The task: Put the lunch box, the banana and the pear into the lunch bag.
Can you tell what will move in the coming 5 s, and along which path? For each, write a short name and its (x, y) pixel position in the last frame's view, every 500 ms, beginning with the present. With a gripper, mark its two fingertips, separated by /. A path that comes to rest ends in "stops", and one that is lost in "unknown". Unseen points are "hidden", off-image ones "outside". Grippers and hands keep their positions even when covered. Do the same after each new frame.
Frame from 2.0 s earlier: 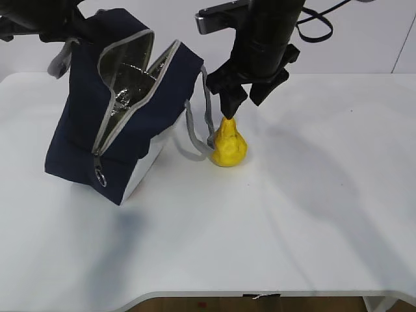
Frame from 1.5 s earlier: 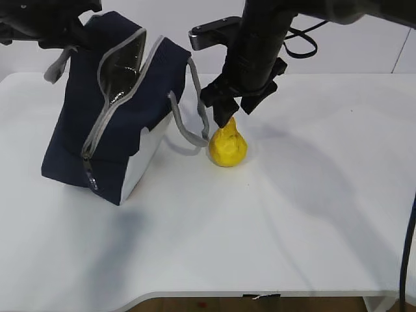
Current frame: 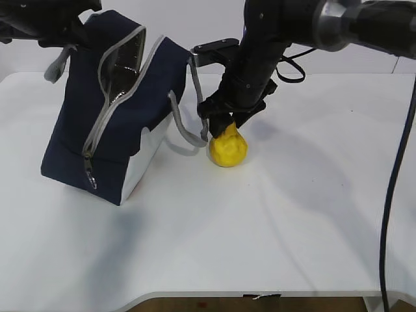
yellow pear: (228, 145) (231, 143) (216, 122) (187, 88) (159, 53) hidden hidden hidden hidden hidden hidden
robot's left gripper: (89, 43)/(89, 43) (89, 43)/(89, 43) (89, 43)/(89, 43) (92, 43)/(92, 43) (98, 41)/(98, 41) (99, 41)/(99, 41) (98, 41)/(98, 41) (92, 42)/(92, 42) stops
robot's right gripper: (219, 131)/(238, 122) (221, 131)/(235, 125) (230, 99)/(244, 92) (215, 22)/(232, 17) outside (138, 38)/(153, 35) (129, 38)/(156, 36) (181, 35)/(210, 40) (177, 51)/(202, 64) (174, 63)/(186, 70) (179, 66)/(179, 67)

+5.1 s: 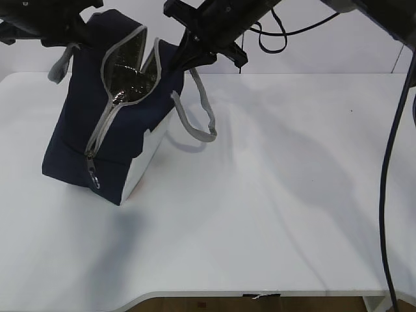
navy lunch bag: (114, 109) (138, 104) (164, 101) (198, 107) (223, 111) (247, 115) (267, 120) (264, 125) (260, 130) (251, 129) (248, 127)
yellow banana: hidden hidden hidden (217, 89) (238, 97) (259, 104) (277, 111) hidden hidden hidden hidden
robot's left gripper: (93, 42)/(93, 42) (115, 41)/(115, 41) (139, 37)/(139, 37) (177, 38)/(177, 38) (217, 46)/(217, 46) (239, 50)/(239, 50) (243, 57)/(243, 57) (243, 62)/(243, 62) (229, 67)/(255, 55) (210, 43)/(247, 30) (143, 36)/(179, 35)
robot's right gripper: (179, 66)/(179, 67) (192, 56)/(192, 56) (210, 51)/(210, 51) (244, 53)/(244, 53) (270, 63)/(271, 63) (299, 50)/(299, 50) (300, 60)/(301, 60) (296, 66)/(299, 66) (281, 67)/(309, 63) (291, 29)/(321, 26) outside

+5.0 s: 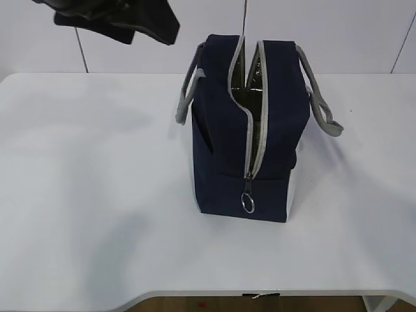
robot's left gripper: (135, 34)/(171, 33) (57, 40)/(95, 45) (65, 118)/(97, 125) (47, 126)/(76, 135) (69, 105)/(98, 105) (62, 94)/(89, 89) (62, 93)/(89, 87) (60, 92)/(88, 87) stops
robot's right gripper: outside outside outside (346, 215)/(370, 192) (301, 223)/(322, 200) (265, 226)/(283, 205) (250, 221)/(268, 204) (244, 214)/(259, 200) (239, 211)/(253, 199) (240, 206)/(246, 202) (246, 200)/(246, 200)

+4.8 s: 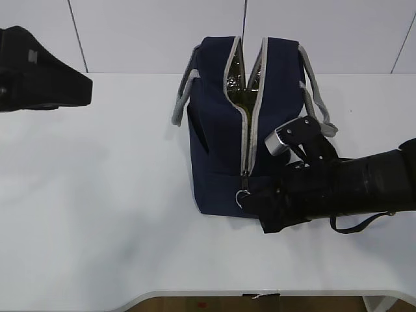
navy lunch bag: (246, 127) (246, 127) (246, 126) (244, 124) (240, 119) (236, 115) (236, 113) stops
robot's left gripper: (58, 93)/(86, 89) (58, 93)/(85, 89) (58, 93)/(85, 89) (58, 93)/(85, 89) (58, 92)/(85, 88) (79, 89)/(106, 85) (112, 94)/(137, 93) (132, 81)/(157, 80) (174, 78)/(198, 82) (186, 73)/(210, 80) (156, 69)/(179, 75)
robot's right gripper: (243, 204)/(244, 204) (253, 198)/(253, 198) (259, 174)/(259, 174) (248, 116)/(248, 116) (239, 51)/(240, 51) (231, 50)/(232, 49) (229, 19)/(229, 19) (227, 29)/(228, 29) (225, 41)/(225, 40) stops

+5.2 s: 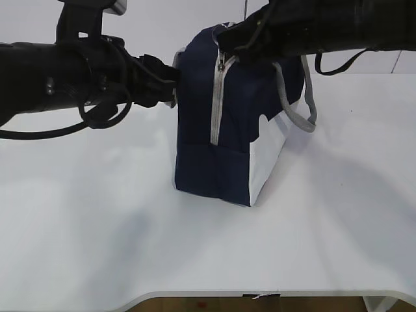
navy lunch bag: (235, 112) (235, 112) (235, 112) (235, 112) (233, 112) (231, 114) (228, 116) (222, 122) (221, 123) stops
robot's left gripper: (156, 70)/(179, 76) (170, 81)/(194, 88) (174, 79)/(198, 84) (181, 81)/(197, 84) (191, 87)/(191, 87) (204, 92)/(204, 92) (202, 100)/(202, 100) (193, 110)/(193, 110) (192, 113)/(192, 113) (191, 115)/(191, 115) (190, 117)/(190, 117)
robot's right gripper: (224, 41)/(225, 41) (224, 41)/(225, 41) (224, 41)/(224, 41) (223, 42)/(223, 42) (223, 42)/(223, 42) (230, 23)/(230, 22) (231, 19)/(231, 19) (229, 21)/(230, 21) (220, 23)/(220, 23) (217, 10)/(218, 10) (218, 5)/(218, 5)

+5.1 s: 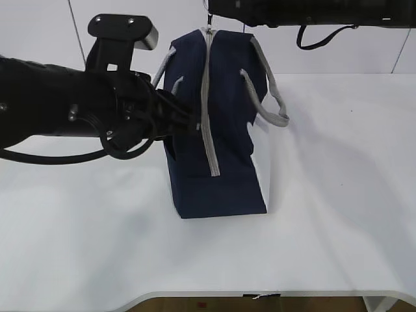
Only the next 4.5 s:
navy lunch bag: (217, 123) (215, 122) (200, 128) (196, 134) (192, 139) (190, 141) (189, 142) (187, 140) stops
robot's left gripper: (189, 119)/(189, 119) (188, 120)/(188, 120) (173, 118)/(173, 118) (163, 116)/(163, 116) (160, 112)/(160, 112) (152, 106)/(167, 112) (123, 22)/(156, 29) (120, 13)/(150, 13) (155, 34)/(179, 32) (153, 47)/(175, 44)
robot's right gripper: (218, 2)/(218, 2) outside (216, 6)/(217, 6) (222, 29)/(223, 29) (223, 46)/(223, 46) (228, 45)/(228, 45) (222, 42)/(222, 42) (216, 19)/(217, 19) (217, 28)/(217, 28) (217, 29)/(217, 29)

